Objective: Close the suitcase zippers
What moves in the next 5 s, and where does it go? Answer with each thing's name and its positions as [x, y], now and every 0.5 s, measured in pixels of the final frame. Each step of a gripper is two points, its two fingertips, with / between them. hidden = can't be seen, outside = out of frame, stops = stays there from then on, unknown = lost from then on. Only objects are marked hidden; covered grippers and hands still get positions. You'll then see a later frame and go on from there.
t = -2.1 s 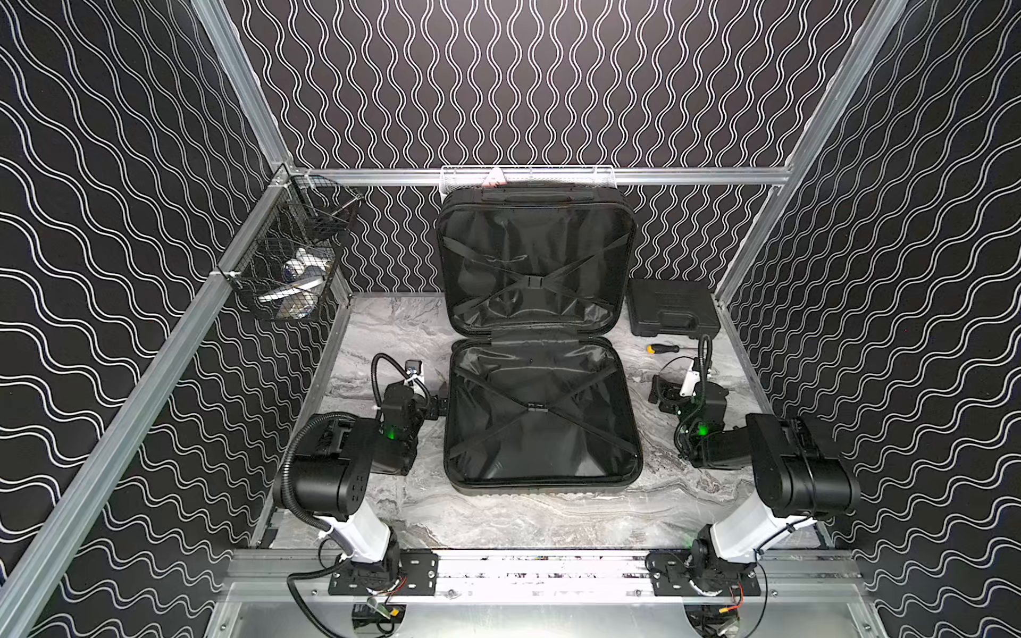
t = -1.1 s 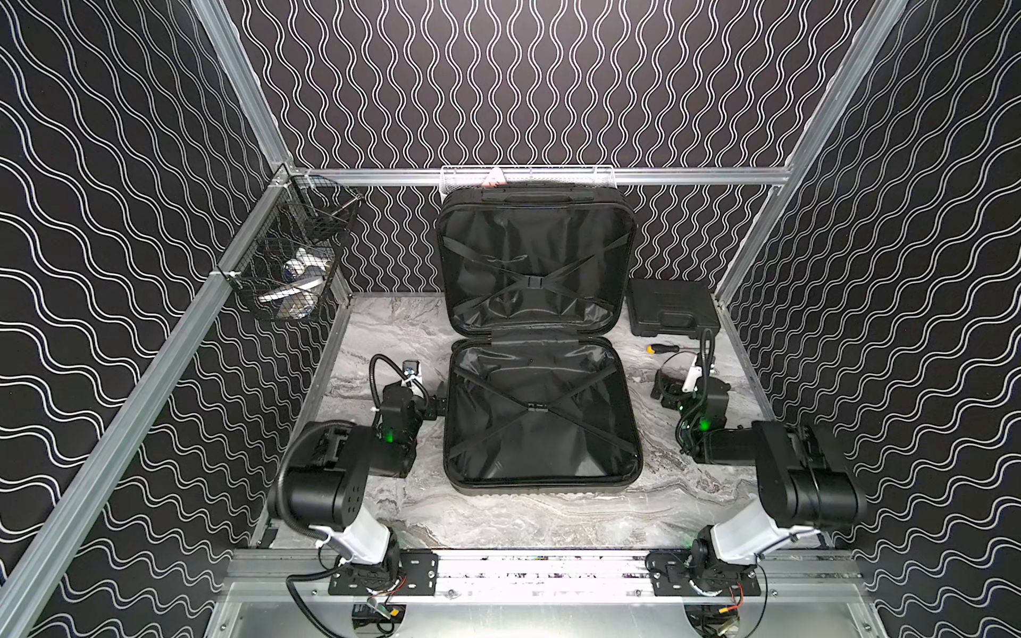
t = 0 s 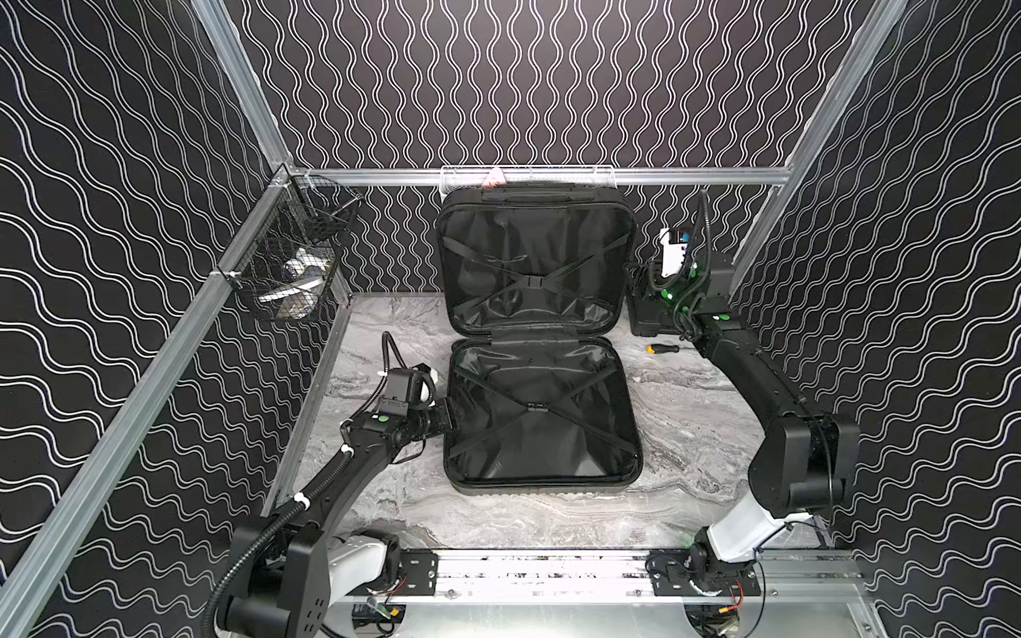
black hard-shell suitcase: [538, 337] [539, 337] [542, 341] [535, 356] [523, 380] [514, 397] [509, 406] [500, 404] [485, 390] [474, 372] [474, 367]
left gripper: [447, 402]/[451, 424] [448, 404]/[451, 426] [451, 386]/[456, 412] [436, 377]/[443, 402] [411, 383]/[420, 412] [401, 388]/[411, 421] [412, 392]/[419, 424] [425, 401]/[429, 437] [432, 404]/[434, 437] [433, 380]/[440, 409] [424, 371]/[432, 398]
right gripper: [633, 271]/[629, 297] [633, 262]/[629, 287] [641, 287]/[635, 311] [643, 330]/[638, 352] [631, 371]/[630, 393] [619, 407]/[623, 428] [616, 435]/[618, 454] [590, 446]/[593, 467] [565, 438]/[568, 459] [548, 426]/[553, 446] [568, 419]/[579, 443]

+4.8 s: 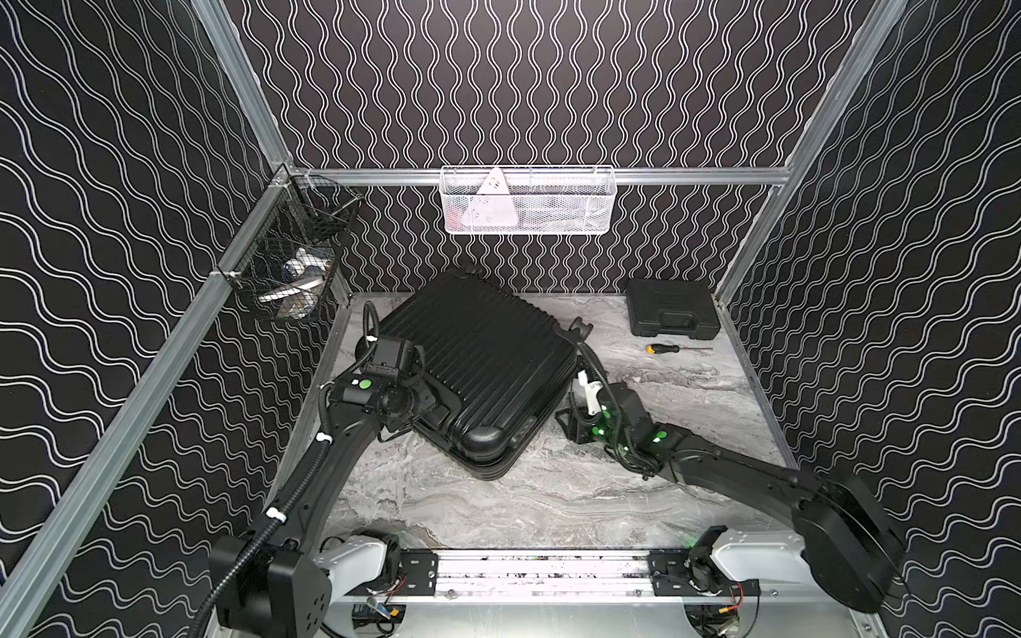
black hard-shell suitcase: [472, 368] [479, 365] [485, 354] [495, 356] [491, 356] [491, 356] [491, 356] [488, 356] [482, 356] stops
left gripper: [428, 380]/[436, 407] [417, 353]/[424, 380] [420, 319]/[420, 348] [432, 314]/[429, 340] [426, 314]/[423, 340] [424, 314]/[421, 340] [424, 314]/[421, 340] [421, 316]/[418, 341] [417, 320]/[415, 346] [412, 325]/[412, 349] [410, 329]/[410, 353]
right gripper: [557, 413]/[568, 437] [591, 429]/[602, 456] [587, 447]/[608, 475] [574, 440]/[595, 469] [585, 421]/[603, 453] [578, 426]/[596, 451] [566, 426]/[576, 444] [560, 427]/[568, 440] [557, 427]/[564, 439] [554, 433]/[559, 448] [552, 437]/[557, 449]

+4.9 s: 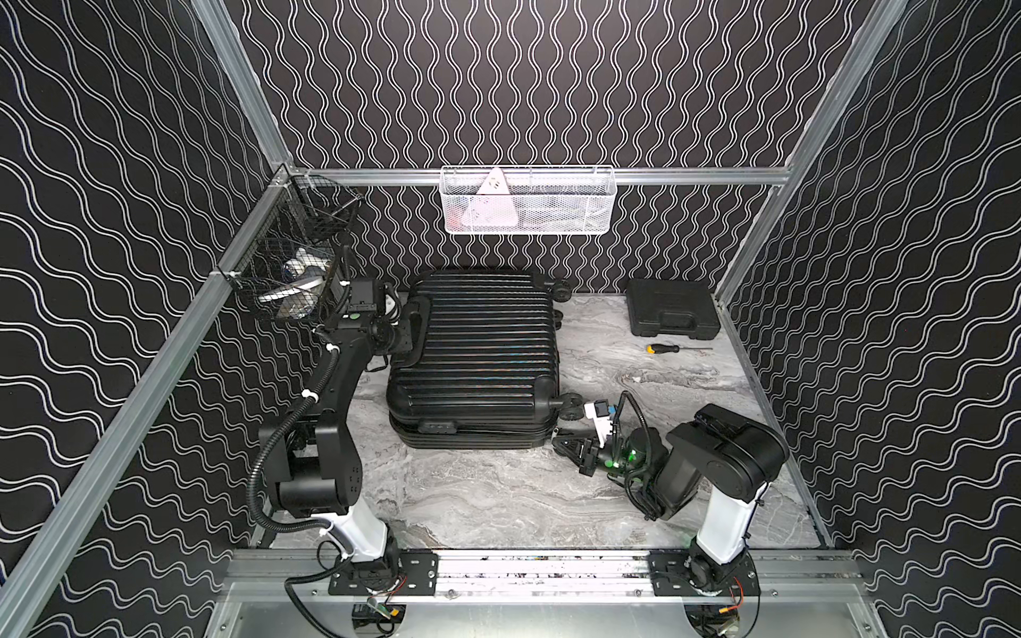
black hard-shell suitcase: [477, 359] [473, 368] [467, 375] [467, 377] [468, 378] [472, 377] stops
left gripper: [412, 325]/[412, 349] [402, 344]/[405, 367] [394, 360]/[400, 381] [399, 366]/[406, 385] [405, 372]/[413, 388] [414, 373]/[421, 389] stops
right gripper: [552, 435]/[557, 448] [552, 441]/[557, 450] [547, 443]/[552, 451] [545, 442]/[550, 450] [547, 438]/[551, 446] [558, 427]/[561, 434] [559, 425]/[562, 431] [560, 427]/[563, 433] [562, 422]/[565, 428] [564, 415]/[567, 420] [566, 413]/[569, 418]

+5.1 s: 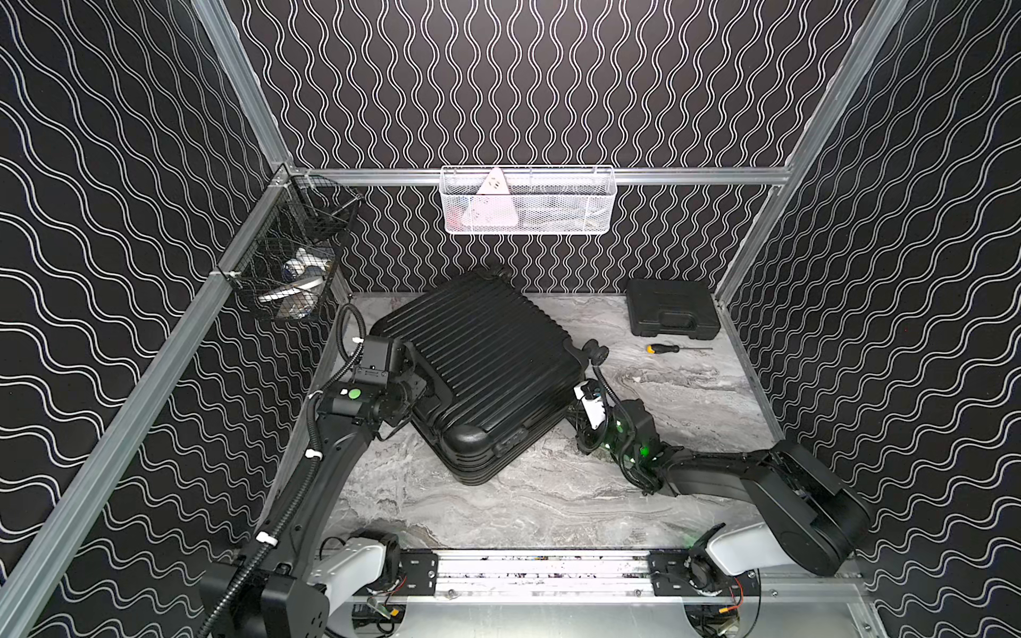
black hard-shell suitcase: [477, 373] [477, 373] [477, 373] [481, 373] [497, 368] [512, 359] stops
left gripper: [418, 375]/[424, 391] [421, 378]/[428, 392] [426, 380]/[431, 394] [429, 378]/[434, 392] [448, 337]/[457, 352] [450, 366]/[442, 385] [452, 400]/[441, 413] [463, 395]/[453, 408] [466, 393]/[457, 406] [469, 392]/[459, 405] [479, 389]/[470, 402]
right gripper: [566, 413]/[570, 418] [547, 427]/[550, 432] [523, 446]/[527, 451] [504, 461]/[507, 466] [525, 444]/[528, 449] [573, 415]/[576, 420] [576, 418]/[579, 423] [576, 418]/[579, 423] [580, 419]/[583, 425] [579, 426]/[583, 432] [566, 436]/[569, 444]

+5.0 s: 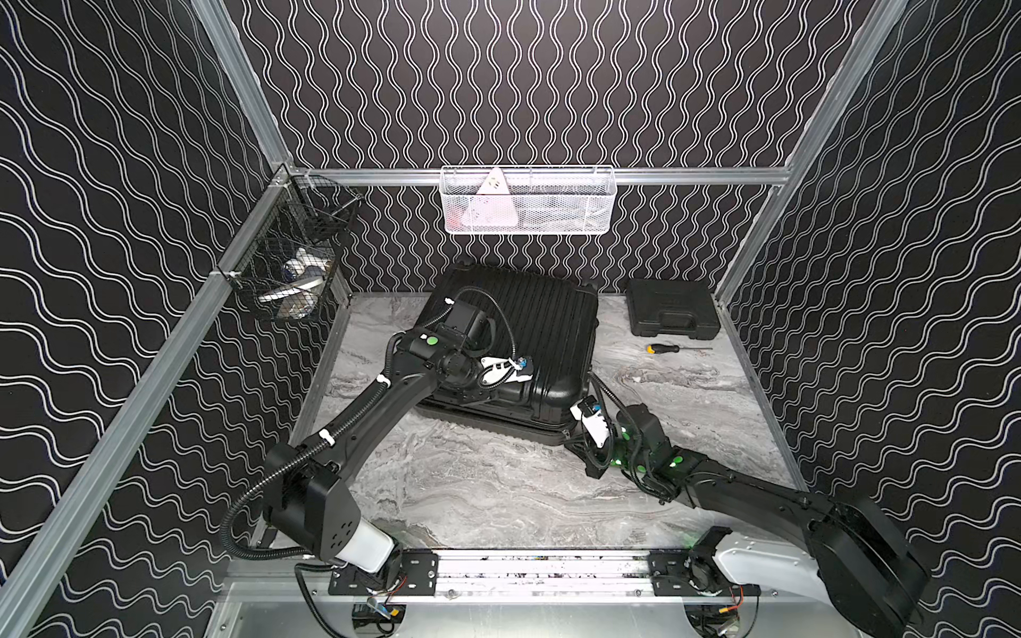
left gripper: [480, 389]/[471, 402] [498, 388]/[488, 402] [523, 384]/[514, 399] [542, 379]/[532, 393] [558, 371]/[547, 385] [568, 359]/[557, 373] [568, 355]/[557, 370] stops
right gripper: [565, 437]/[568, 445] [560, 432]/[563, 440] [560, 427]/[563, 435] [554, 427]/[557, 435] [547, 429]/[550, 437] [538, 435]/[541, 442] [525, 443]/[529, 450] stops

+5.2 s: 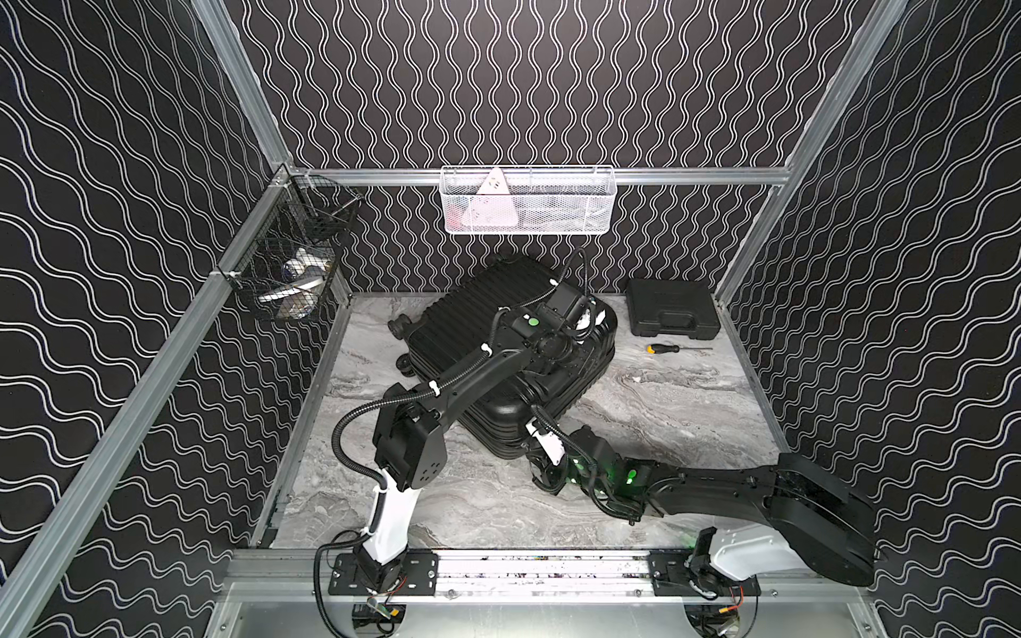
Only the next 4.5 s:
left gripper: [568, 349]/[557, 364] [571, 349]/[560, 364] [572, 347]/[561, 361] [574, 344]/[563, 359] [574, 343]/[563, 357] [573, 343]/[562, 357] [576, 335]/[566, 350] [550, 302]/[543, 323] [465, 277]/[458, 306] [422, 302]/[407, 332]
right gripper: [523, 445]/[526, 451] [529, 444]/[532, 450] [532, 441]/[535, 447] [535, 438]/[538, 445] [526, 439]/[529, 446] [506, 444]/[509, 450] stops

